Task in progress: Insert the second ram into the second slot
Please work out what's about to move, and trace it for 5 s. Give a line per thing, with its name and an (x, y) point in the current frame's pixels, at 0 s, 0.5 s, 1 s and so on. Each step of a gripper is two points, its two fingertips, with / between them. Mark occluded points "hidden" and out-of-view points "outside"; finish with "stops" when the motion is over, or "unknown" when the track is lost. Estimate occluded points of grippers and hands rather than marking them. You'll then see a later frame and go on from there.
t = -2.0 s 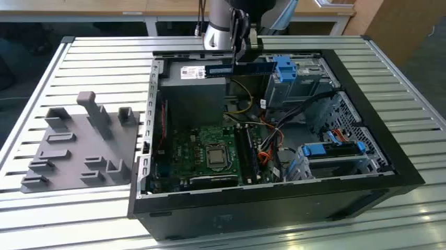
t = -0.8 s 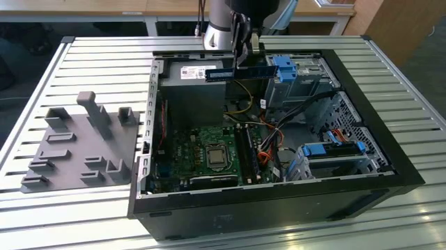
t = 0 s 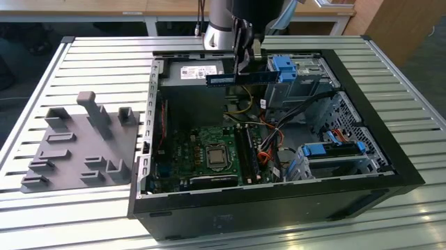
blue RAM stick: (242, 79) (243, 80) (243, 80) (244, 81) (244, 82) (245, 84) (245, 85) (245, 86) stops
gripper: (239, 81)/(239, 83) (239, 82)/(240, 83) (240, 83)/(240, 84) (240, 83)/(240, 85) (240, 84)/(240, 86) (240, 86)/(240, 88) (240, 87)/(240, 89) (240, 89)/(240, 90) (240, 90)/(240, 91) stops

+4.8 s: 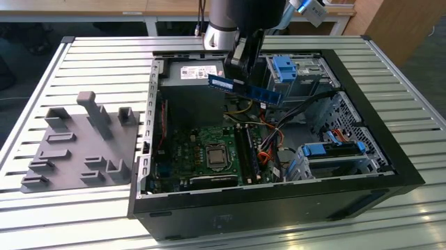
blue RAM stick: (244, 90) (243, 88) (242, 86) (242, 85) (242, 87) (242, 90) (242, 93) (242, 96) (242, 98) (242, 100) (242, 102)

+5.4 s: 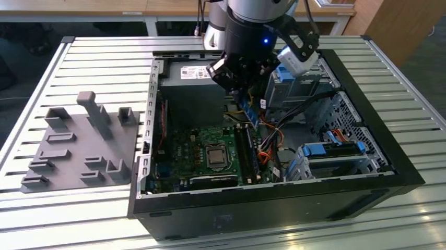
blue RAM stick: (242, 104) (242, 107) (243, 110) (243, 114) (243, 117) (242, 120) (242, 123) (241, 125) (241, 127) (242, 128) (243, 130)
gripper: (241, 100)/(239, 101) (242, 102)/(240, 103) (242, 104)/(240, 105) (242, 107)/(240, 107) (242, 111)/(240, 111) (242, 114)/(241, 114) (242, 118)/(240, 118) (242, 121)/(240, 121) stops

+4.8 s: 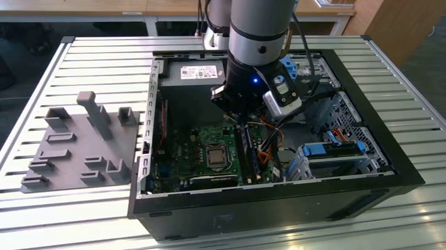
blue RAM stick: (243, 129) (243, 131) (244, 132) (245, 134) (245, 135) (246, 137) (246, 138) (247, 140) (247, 141) (247, 144) (247, 147)
gripper: (243, 123)/(242, 123) (243, 124)/(241, 124) (243, 125)/(241, 125) (243, 126)/(241, 126) (244, 129)/(242, 129) (244, 131)/(243, 131) (245, 132)/(243, 132) (245, 132)/(243, 132) (246, 133)/(245, 134) (246, 136)/(245, 137) (247, 140)/(245, 140)

